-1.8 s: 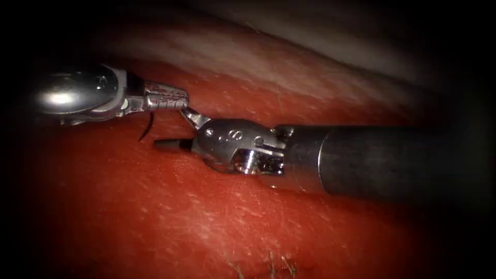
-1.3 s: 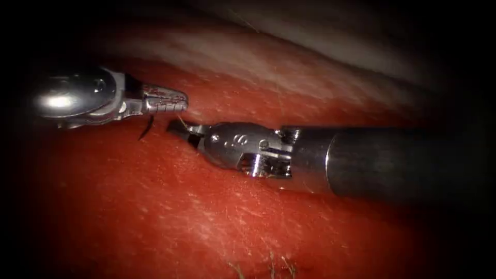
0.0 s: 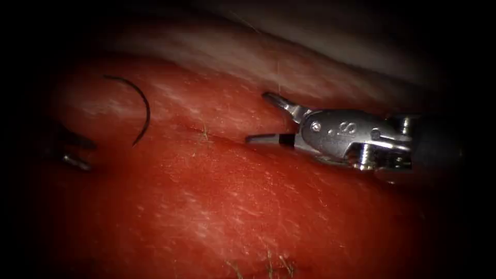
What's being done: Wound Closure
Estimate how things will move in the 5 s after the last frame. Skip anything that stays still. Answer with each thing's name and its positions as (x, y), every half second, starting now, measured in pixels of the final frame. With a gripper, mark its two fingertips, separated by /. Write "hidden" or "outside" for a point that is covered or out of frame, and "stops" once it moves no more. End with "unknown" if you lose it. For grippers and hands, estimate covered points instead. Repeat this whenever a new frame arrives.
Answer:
curved suture needle: (137, 103) (139, 102) (139, 102) (139, 102) (147, 100) (167, 95) (193, 99) (230, 116) (267, 134) (273, 134) (275, 137)
left gripper: (96, 146)/(91, 169) outside (95, 104)/(97, 126) (161, 103)/(171, 131) (154, 114)/(167, 135) (158, 121)/(164, 133) (173, 132)/(175, 139) (204, 147)/(204, 156) (234, 162)/(234, 172) (236, 161)/(238, 172) (233, 150)/(239, 179)
right gripper: (263, 95)/(246, 139) (267, 94)/(250, 139) (273, 94)/(256, 140) (281, 96)/(262, 142) (280, 98)/(261, 143) (279, 99)/(260, 144) (281, 98)/(257, 139) (286, 92)/(253, 126) (291, 87)/(248, 112) (283, 95)/(243, 116) (279, 92)/(263, 99)

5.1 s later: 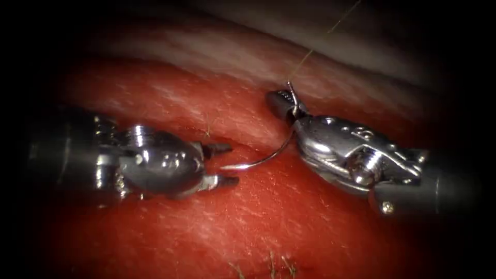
curved suture needle: (276, 138) (276, 137) (275, 135) (275, 134) (265, 131) (257, 102) (264, 101) (274, 109) (273, 104) (268, 108) (265, 108)
left gripper: (232, 147)/(239, 181) (243, 146)/(251, 174) (255, 144)/(263, 168) (267, 143)/(275, 162) (264, 149)/(265, 158) (267, 120)/(266, 123) (276, 115)/(276, 120) (286, 119)/(286, 125) (260, 110)/(266, 137) (226, 128)/(225, 165) (232, 142)/(231, 169)
right gripper: (278, 91)/(267, 96) (274, 84)/(264, 91) (269, 77)/(261, 86) (265, 70)/(258, 81) (254, 69)/(246, 82) (276, 50)/(245, 89) (289, 51)/(262, 81) (297, 57)/(281, 68) (291, 58)/(279, 71) (266, 68)/(261, 82) (260, 73)/(256, 87)

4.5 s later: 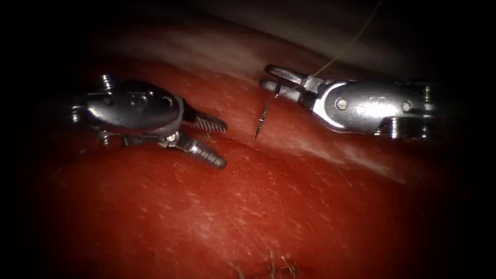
curved suture needle: (268, 108) (265, 108) (261, 109) (257, 109) (250, 122) (242, 135) (235, 147) (233, 155) (229, 162) (229, 163) (234, 161)
left gripper: (226, 128)/(225, 165) (232, 142)/(231, 169) (238, 156)/(237, 172) (244, 170)/(243, 176) (242, 168)/(241, 175) (240, 167)/(238, 173) (238, 165)/(236, 172) (238, 166)/(236, 172) (236, 168)/(234, 174) (236, 168)/(234, 174) (237, 177)/(236, 183)
right gripper: (266, 68)/(261, 82) (260, 73)/(256, 87) (255, 78)/(251, 91) (250, 83)/(246, 95) (242, 95)/(237, 107) (234, 106)/(229, 120) (226, 118)/(220, 132) (227, 127)/(221, 140) (219, 134)/(213, 147) (222, 137)/(215, 149) (228, 134)/(222, 146)

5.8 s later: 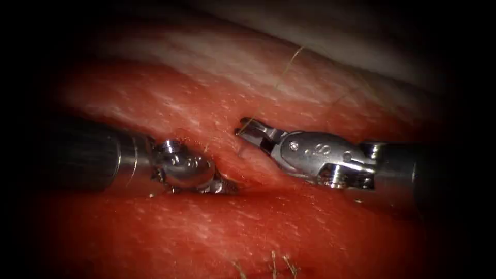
curved suture needle: (242, 146) (239, 133) (241, 130) (243, 127) (240, 136) (234, 149) (227, 158) (235, 154) (240, 140) (244, 126) (238, 154)
left gripper: (238, 186)/(236, 191) (233, 187)/(231, 192) (231, 187)/(229, 192) (229, 187)/(227, 192) (227, 186)/(226, 191) (227, 184)/(225, 190) (228, 184)/(226, 190) (228, 184)/(226, 190) (227, 183)/(225, 189) (226, 183)/(225, 189) (217, 183)/(216, 190)
right gripper: (242, 120)/(236, 132) (233, 102)/(228, 113) (234, 102)/(230, 111) (234, 101)/(231, 110) (228, 115)/(227, 122) (219, 127)/(217, 136) (211, 114)/(201, 141) (227, 101)/(213, 129) (231, 95)/(223, 113) (236, 88)/(233, 96) (222, 114)/(220, 121)

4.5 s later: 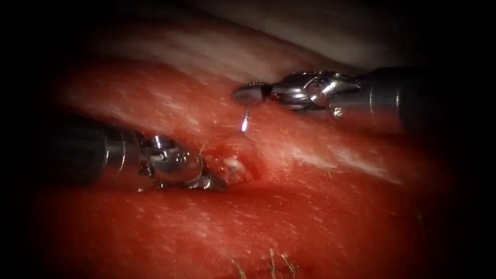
curved suture needle: (244, 126) (238, 154) (237, 166) (241, 157) (241, 155) (240, 161) (239, 176) (237, 162) (244, 129) (257, 133) (254, 135)
left gripper: (226, 183)/(225, 189) (217, 183)/(216, 190) (215, 179)/(212, 192) (230, 173)/(223, 198) (244, 173)/(236, 200) (244, 177)/(237, 197) (243, 190)/(238, 206) (241, 176)/(238, 190) (245, 151)/(243, 166) (254, 162)/(250, 175) (251, 164)/(248, 177)
right gripper: (236, 88)/(233, 96) (222, 114)/(220, 121) (228, 122)/(226, 137) (258, 116)/(253, 141) (267, 121)/(261, 145) (265, 126)/(259, 150) (267, 131)/(262, 156) (268, 131)/(263, 157) (267, 124)/(263, 146) (261, 121)/(258, 132) (247, 122)/(246, 126)

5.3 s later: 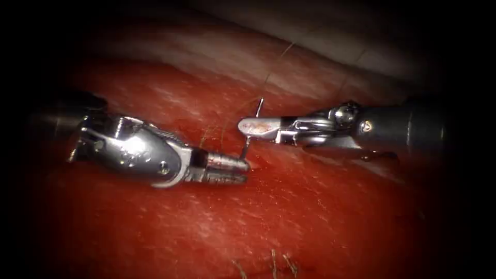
curved suture needle: (250, 136) (259, 143) (265, 149) (264, 149) (262, 149) (256, 144) (247, 137) (246, 139) (241, 144) stops
left gripper: (249, 167)/(246, 180) (229, 169)/(225, 192) (215, 170)/(211, 199) (226, 166)/(222, 185) (236, 162)/(233, 170) (238, 163)/(235, 167) (235, 167)/(232, 171) (229, 173)/(227, 177) (237, 204)/(232, 213) (233, 201)/(230, 210) (228, 195)/(226, 203)
right gripper: (239, 123)/(239, 127) (251, 118)/(249, 124) (259, 114)/(258, 121) (259, 110)/(256, 119) (258, 106)/(255, 116) (253, 100)/(249, 110) (246, 92)/(240, 101) (243, 94)/(238, 104) (236, 103)/(231, 113) (235, 106)/(230, 117) (234, 111)/(231, 122)

